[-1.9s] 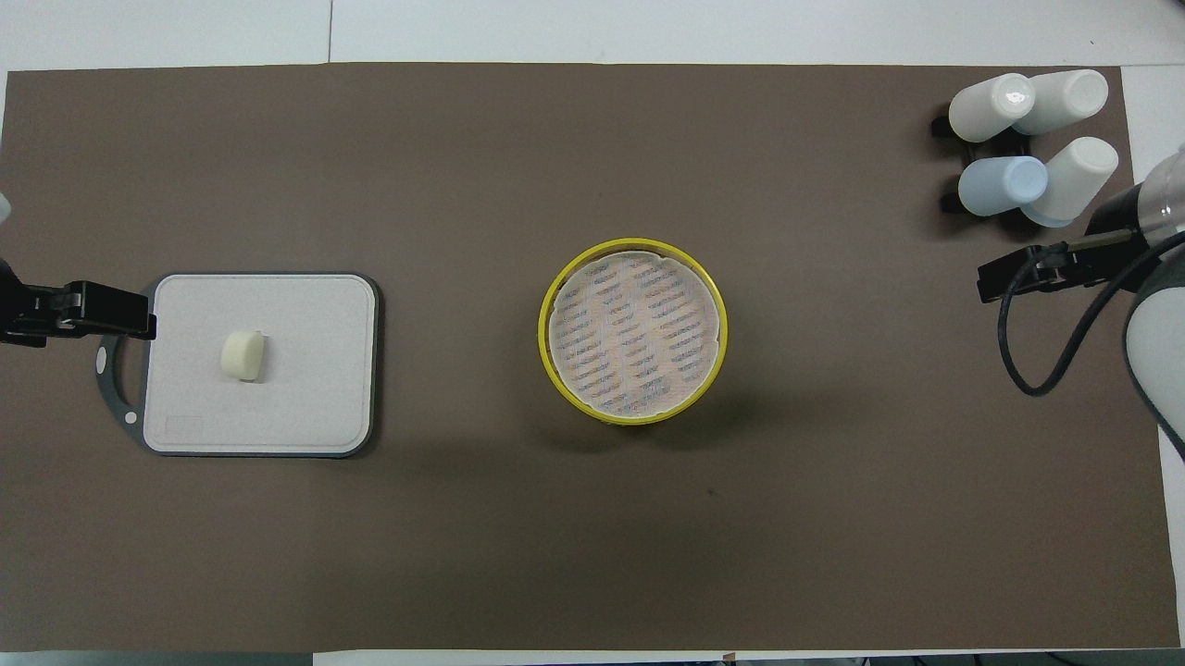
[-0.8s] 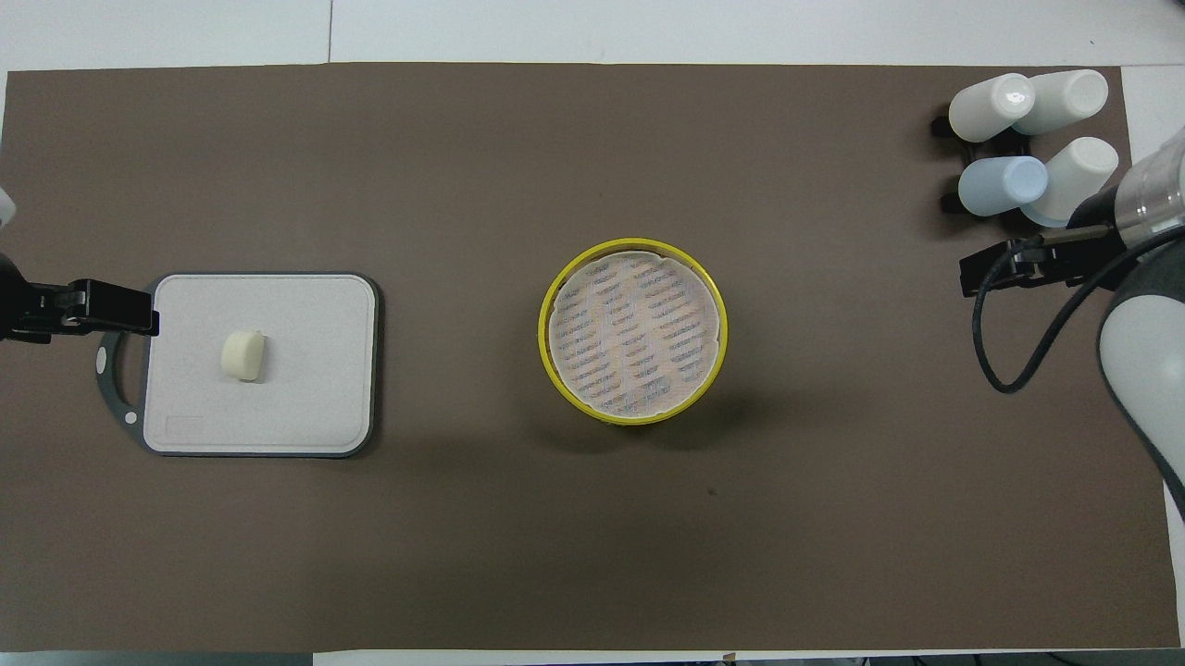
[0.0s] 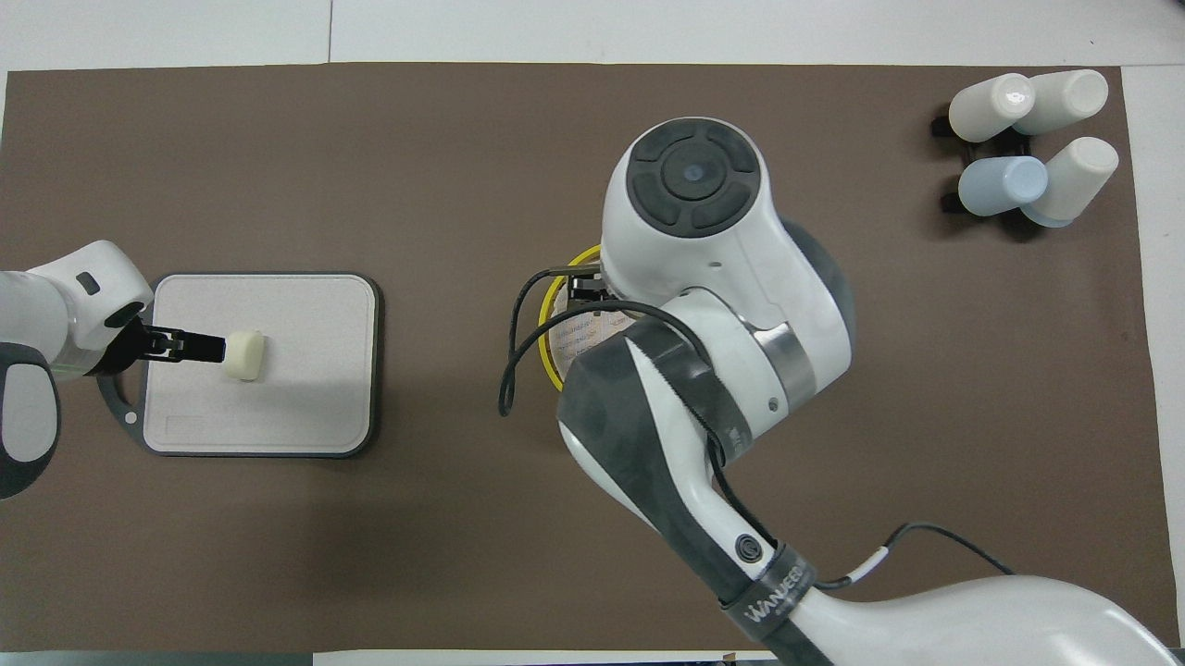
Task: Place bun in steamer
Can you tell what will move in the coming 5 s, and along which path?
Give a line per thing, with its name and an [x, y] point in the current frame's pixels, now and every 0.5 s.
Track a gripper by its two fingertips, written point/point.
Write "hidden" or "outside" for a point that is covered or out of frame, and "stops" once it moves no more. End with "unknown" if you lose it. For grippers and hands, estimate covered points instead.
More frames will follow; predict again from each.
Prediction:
small white bun: [243, 355] [243, 355] [243, 355] [242, 355] [241, 355] [231, 340] [259, 309] hidden hidden hidden [633, 359]
yellow-rimmed translucent steamer lid: [633, 331] [633, 331] [633, 331] [634, 331] [636, 330] [689, 281] hidden [920, 187] [922, 186] [913, 200] [903, 204]
robot's left gripper: [213, 347]/[138, 342] [249, 353]/[182, 343] [263, 352]/[199, 342] [261, 352]/[215, 344] [248, 351]/[236, 349] [231, 340]/[217, 338] [349, 277]/[334, 280] [584, 310]/[568, 313] [634, 353]/[618, 354] [659, 355]/[617, 358] [607, 323]/[535, 339]
robot's right gripper: [681, 303]/[604, 304] [585, 328]/[513, 326] [573, 333]/[503, 331] [561, 334]/[520, 333] [546, 332]/[540, 332] [613, 261]/[606, 261] [774, 181]/[767, 182] [813, 199]/[806, 199] stops

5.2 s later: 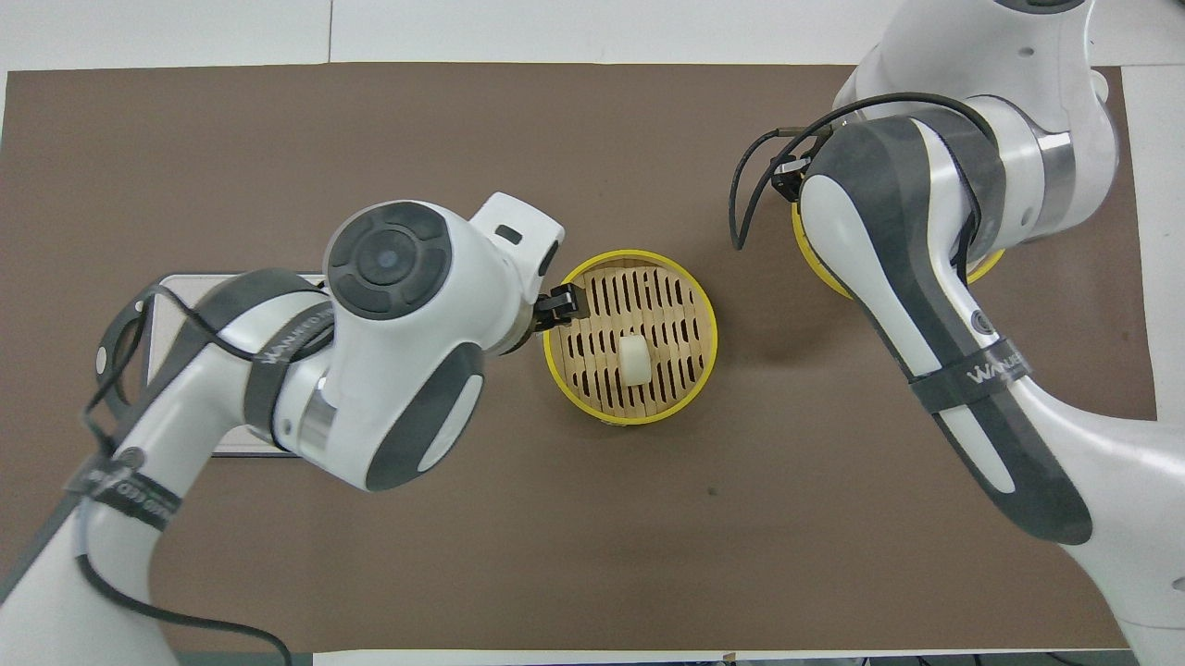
yellow-rimmed translucent steamer lid: [900, 204] [788, 239] [680, 291] [656, 304] [632, 316] [632, 322] [633, 328] stops
robot's left gripper: [559, 312]/[483, 334] [274, 291]/[192, 314] [173, 316]/[81, 327] [160, 323]/[64, 332] [162, 325]/[65, 332] [149, 315]/[48, 320] [128, 313]/[24, 318] stops
robot's right gripper: [806, 205]/[799, 205] [658, 253]/[652, 253] [564, 297]/[557, 297] [535, 315]/[528, 315] [543, 314]/[537, 314] [544, 320]/[538, 320] [546, 329]/[539, 328] [551, 331]/[537, 330] [624, 284]/[552, 277] [815, 208]/[732, 219] [982, 197]/[895, 217]

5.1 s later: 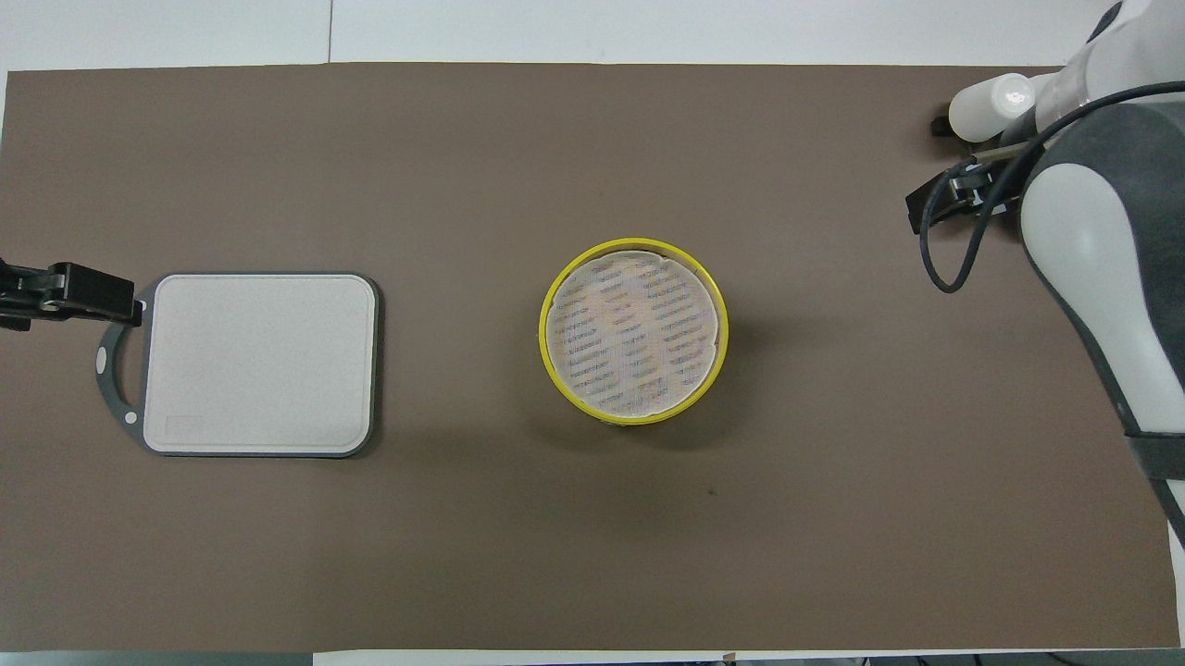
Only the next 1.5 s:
robot's right gripper: [1004, 203]/[917, 223] [1048, 253]/[957, 271] [1079, 256]/[987, 270] [1077, 258]/[985, 272]

